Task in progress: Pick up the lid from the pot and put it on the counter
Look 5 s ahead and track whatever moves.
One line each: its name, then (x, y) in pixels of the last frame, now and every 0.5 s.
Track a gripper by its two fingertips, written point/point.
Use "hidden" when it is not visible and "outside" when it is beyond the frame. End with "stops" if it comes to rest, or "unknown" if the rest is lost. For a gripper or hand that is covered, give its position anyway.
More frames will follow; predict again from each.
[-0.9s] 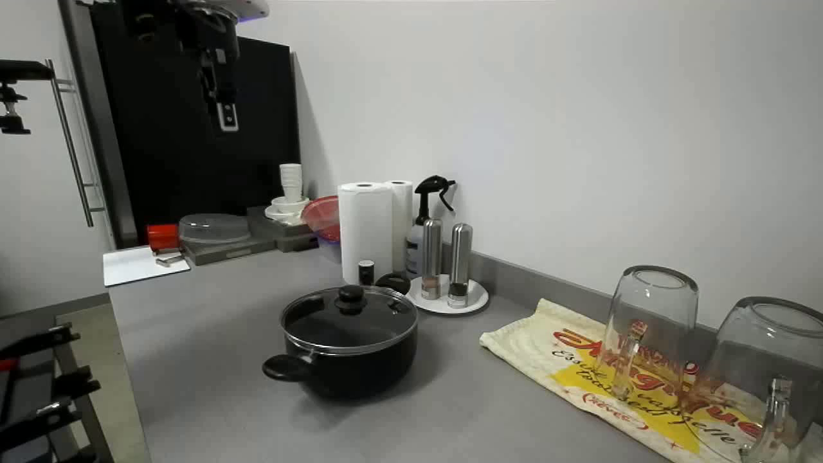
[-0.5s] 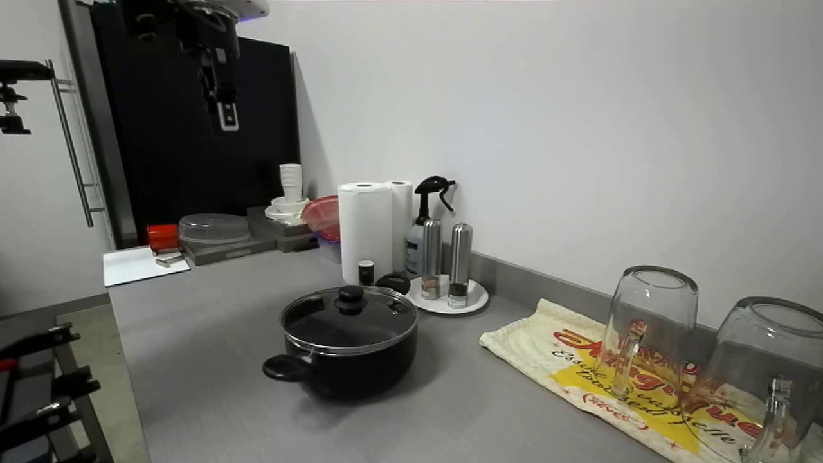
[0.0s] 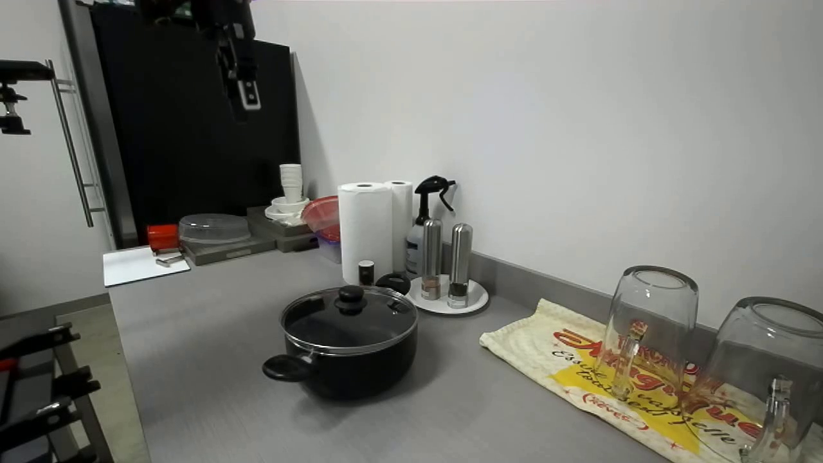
glass pot lid: (350, 318) (350, 318) (350, 318) (350, 318) (350, 318) (350, 318) (350, 318) (350, 318) (351, 322) (363, 306) (367, 238)
gripper: (255, 109)/(246, 123) (349, 73)/(332, 92) (371, 199)/(352, 201) (355, 260)/(337, 257) (350, 280)/(332, 274) (355, 279)/(337, 273) (363, 284)/(345, 279) (360, 300)/(344, 293) (357, 302)/(347, 298) (367, 288)/(358, 285) (377, 216)/(366, 217)

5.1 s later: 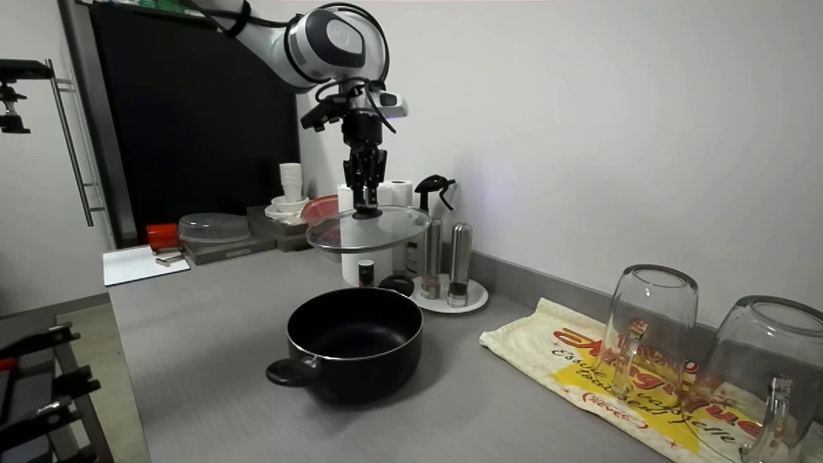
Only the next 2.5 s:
glass pot lid: (368, 229) (323, 237) (278, 244) (264, 287) stops
gripper: (373, 210)/(362, 211) (325, 189)/(311, 193) (287, 227)/(273, 231) (274, 272)/(259, 275) (276, 276)/(262, 277) (281, 266)/(257, 269)

